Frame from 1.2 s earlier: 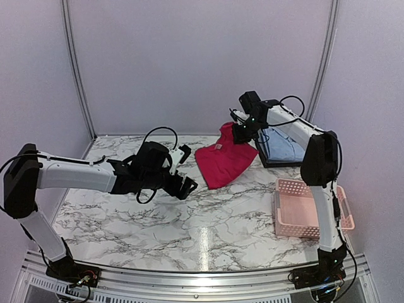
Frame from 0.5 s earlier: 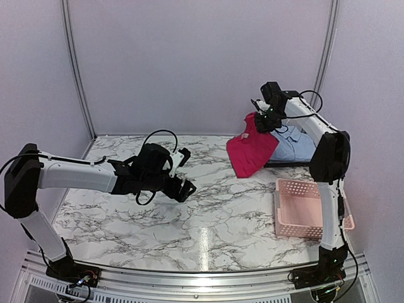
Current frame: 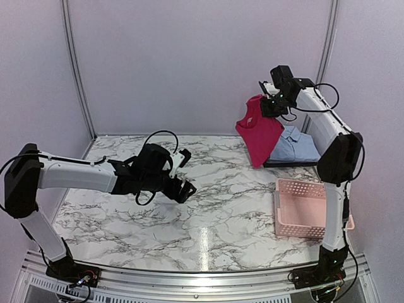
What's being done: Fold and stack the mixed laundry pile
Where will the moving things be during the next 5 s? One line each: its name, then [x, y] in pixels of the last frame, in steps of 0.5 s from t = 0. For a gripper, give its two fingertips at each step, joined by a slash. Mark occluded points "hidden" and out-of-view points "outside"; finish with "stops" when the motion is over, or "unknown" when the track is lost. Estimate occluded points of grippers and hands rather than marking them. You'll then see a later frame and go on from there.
red folded T-shirt: [259, 131] [273, 128] [278, 128] [276, 127] [278, 128] [281, 133] [284, 137] [286, 138] stops
robot's left gripper: [176, 178]/[195, 191] [176, 181]/[195, 195] [175, 183]/[194, 196] [175, 185]/[193, 199] [176, 186]/[194, 199] [176, 186]/[193, 199] [173, 184]/[191, 197] [171, 184]/[189, 196] [163, 168]/[183, 175] [162, 169]/[182, 174] [153, 164]/[174, 166]
robot's right gripper: [265, 115]/[265, 115] [280, 113]/[280, 113] [288, 113]/[288, 113] [280, 112]/[280, 112] [281, 108]/[282, 108] [290, 114]/[290, 114] [299, 124]/[299, 124] [301, 129]/[312, 132] [315, 118]/[326, 121] [300, 124]/[306, 127] [298, 135]/[309, 140]

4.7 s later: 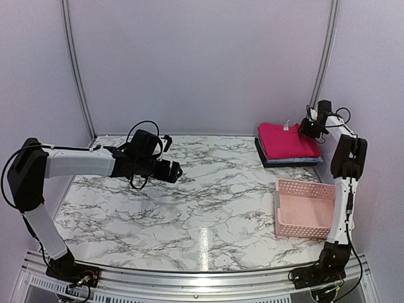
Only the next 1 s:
robot's left gripper: [160, 168]/[181, 173] [149, 154]/[169, 153] [130, 142]/[151, 137]
robot's right gripper: [298, 131]/[304, 133] [299, 128]/[313, 134] [279, 103]/[297, 107]

